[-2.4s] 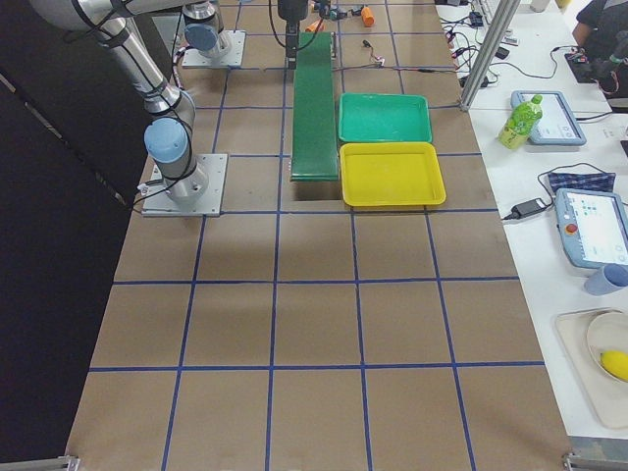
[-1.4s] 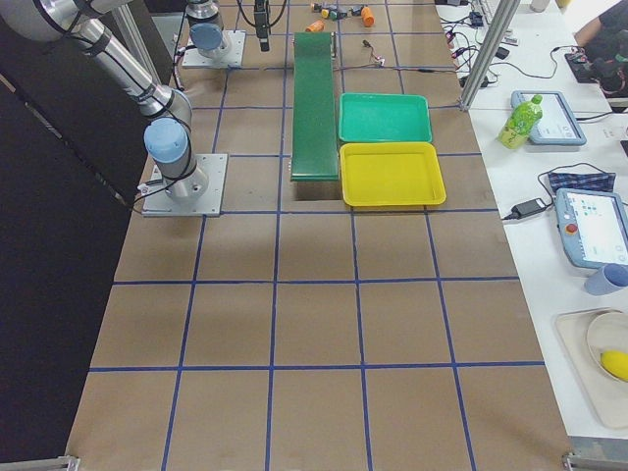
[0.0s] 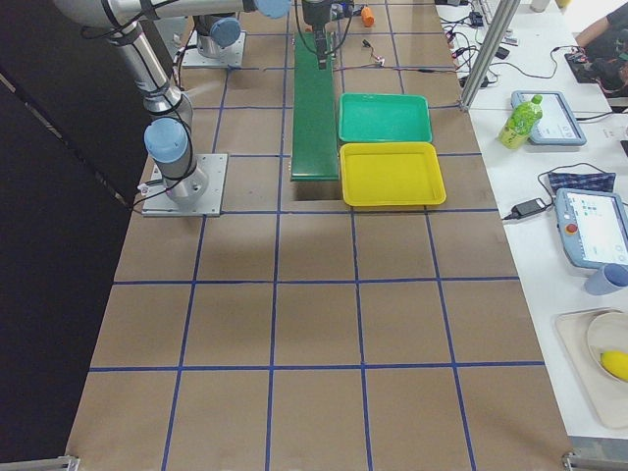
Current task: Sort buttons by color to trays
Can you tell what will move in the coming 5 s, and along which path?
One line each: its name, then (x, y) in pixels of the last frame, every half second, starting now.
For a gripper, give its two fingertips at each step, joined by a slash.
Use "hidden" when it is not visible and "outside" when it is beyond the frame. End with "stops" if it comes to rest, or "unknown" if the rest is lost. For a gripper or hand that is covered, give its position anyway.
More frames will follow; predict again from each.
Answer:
orange cylinder: hidden hidden hidden (315, 27) hidden hidden hidden hidden (314, 40) stops
robot's left gripper: (326, 16)/(314, 22) (321, 22)/(311, 28) (318, 25)/(309, 31) (317, 26)/(307, 32) (319, 22)/(310, 28) (318, 8)/(314, 17) (314, 18)/(315, 28) (312, 30)/(315, 39) (319, 15)/(322, 25) (322, 0)/(324, 8) outside/(322, 5)
robot's right gripper: (322, 52)/(325, 69) (289, 49)/(290, 68) (296, 49)/(296, 67) (309, 55)/(310, 75) (317, 60)/(318, 80) (330, 58)/(330, 77) (330, 58)/(330, 78) (339, 56)/(340, 76) stops

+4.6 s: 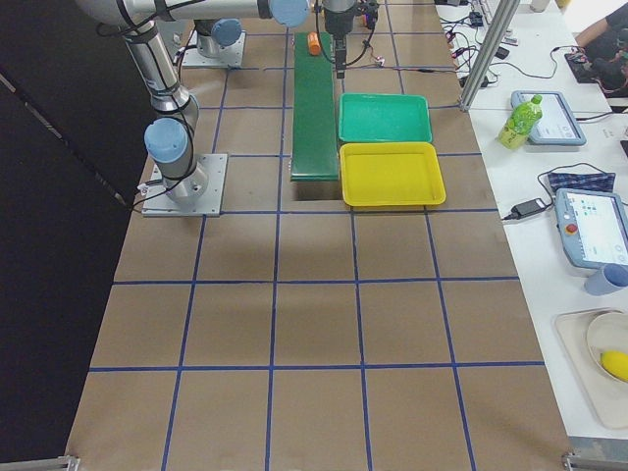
orange cylinder: (314, 43) (314, 46) (314, 48) (314, 50) (314, 52) (314, 55) (314, 57) (314, 59) (314, 62) stops
green drink bottle: (520, 123) (520, 123) (520, 123) (520, 123) (520, 123) (520, 123) (545, 121) hidden hidden hidden hidden
robot's left gripper: outside/(324, 6) outside/(321, 7) (320, 2)/(318, 11) (322, 5)/(319, 13) (322, 6)/(321, 9) (323, 1)/(321, 4) (322, 18)/(322, 22) (318, 34)/(318, 38) (315, 37)/(315, 43) (322, 19)/(323, 30) (327, 2)/(327, 12)
robot's right gripper: (341, 58)/(341, 78) (341, 58)/(341, 78) (340, 58)/(341, 78) (340, 59)/(341, 78) (340, 59)/(340, 79) (341, 62)/(341, 82) (339, 63)/(340, 83) (338, 64)/(338, 84) (334, 69)/(335, 88) (329, 74)/(329, 94) (328, 75)/(329, 94)

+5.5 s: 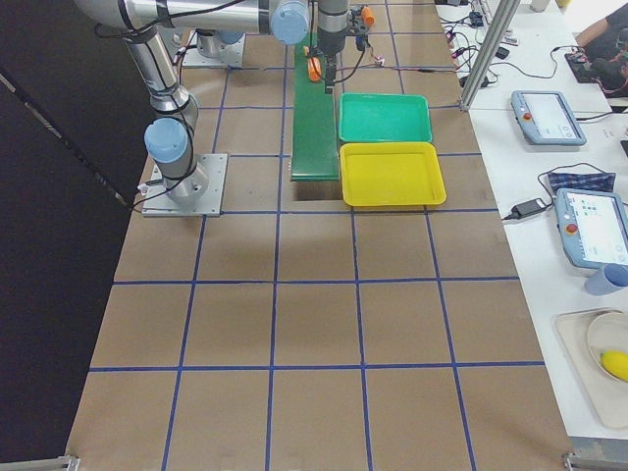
orange cylinder: (314, 70) (314, 72) (314, 75) (314, 78) (315, 81) (315, 84) (315, 87) (315, 90) (315, 93) (315, 96) (315, 100)
yellow push button: (313, 50) (313, 53) (313, 55) (313, 58) (313, 61) (313, 63) (313, 66) (313, 69) (313, 72) (313, 75) (313, 78)
robot's left gripper: outside/(321, 7) (330, 7)/(321, 13) (331, 10)/(321, 16) (333, 8)/(324, 15) (333, 9)/(324, 16) (332, 7)/(325, 13) (325, 4)/(320, 11) (321, 17)/(320, 25) (313, 32)/(316, 41) (313, 31)/(317, 42) (327, 17)/(330, 27)

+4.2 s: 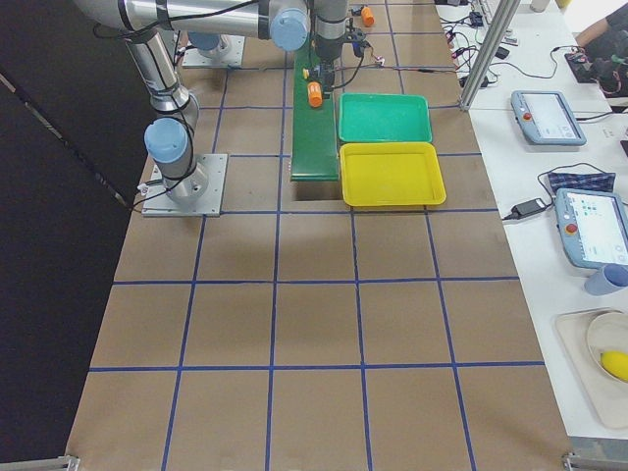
orange cylinder: (315, 94) (315, 98) (315, 101) (315, 105) (315, 108) (315, 112) (315, 115) (315, 118) (315, 121) (315, 125) (315, 128)
yellow push button: (313, 73) (313, 76) (313, 79) (313, 82) (313, 86) (313, 88) (313, 91) (313, 94) (314, 97) (314, 100) (314, 104)
yellow push button: hidden (315, 51) (315, 53) (316, 55) (316, 58) (316, 61) (316, 64) (316, 66) (316, 69) (316, 72) (316, 74)
robot's left gripper: (312, 34)/(315, 43) (316, 28)/(320, 39) (334, 8)/(334, 18) (341, 3)/(333, 11) (341, 5)/(328, 11) (342, 9)/(329, 14) stops

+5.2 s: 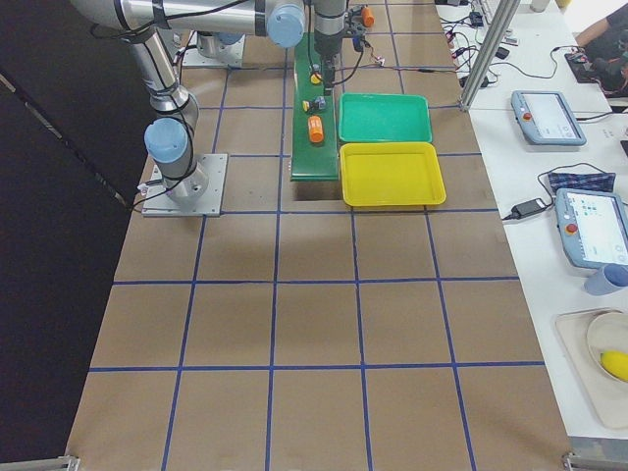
orange cylinder: (315, 130) (315, 133) (316, 137) (316, 140) (316, 143) (316, 147) (316, 150) (316, 154) (316, 157) (316, 161) (316, 168)
yellow push button: (314, 105) (314, 108) (314, 111) (314, 114) (314, 118) (314, 121) (320, 122) (334, 120) (349, 121) (364, 136) (372, 146)
yellow push button: (316, 76) (316, 79) (316, 82) (316, 85) hidden hidden hidden hidden (316, 99) (316, 102) (316, 105)
robot's left gripper: (345, 11)/(334, 17) (338, 10)/(331, 15) (329, 7)/(326, 13) (320, 21)/(322, 28) (313, 35)/(318, 44) (310, 39)/(316, 50) (330, 20)/(335, 31) outside/(362, 10) (368, 1)/(372, 11) (367, 4)/(371, 14) (368, 7)/(371, 16)
robot's right gripper: (324, 75)/(327, 95) (322, 72)/(326, 91) (322, 70)/(326, 89) (321, 85)/(322, 105) (314, 99)/(317, 117) (313, 107)/(315, 125) (315, 116)/(318, 126) (322, 117)/(324, 123) (355, 119)/(356, 125) (375, 133)/(377, 140) (372, 146)/(373, 153)

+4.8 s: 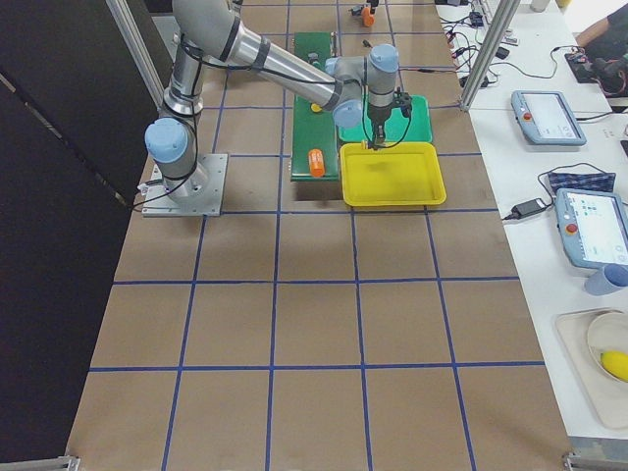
orange cylinder: (316, 163) (316, 174) (316, 185) (318, 198) (322, 211) stops
orange cylinder: (367, 17) (367, 17) (367, 17) (367, 16) (367, 16) (353, 22) (334, 29) (320, 35) hidden hidden hidden
yellow push button: (373, 144) (371, 149) (369, 154) (368, 157) (368, 157) (368, 157) (368, 157) (368, 157) (368, 157) (368, 157) hidden
yellow push button: (316, 104) (316, 107) (316, 110) (316, 113) (317, 117) (317, 120) (317, 122) (317, 124) (318, 128) (324, 128) (339, 152)
robot's left gripper: (367, 6)/(370, 15) (368, 10)/(371, 19) (367, 8)/(370, 17) (365, 11)/(369, 20) (364, 13)/(367, 22) (360, 7)/(361, 16) (333, 14)/(332, 23) (315, 30)/(315, 40) (314, 36)/(313, 47) (330, 20)/(332, 31) outside/(352, 10)
robot's right gripper: (375, 141)/(376, 147) (371, 143)/(373, 154) (348, 120)/(358, 137) (307, 124)/(329, 133) (300, 134)/(326, 133) (305, 140)/(330, 137) (303, 133)/(328, 130) (302, 127)/(326, 125) (306, 132)/(325, 130) (322, 133)/(330, 132) (349, 156)/(358, 155)

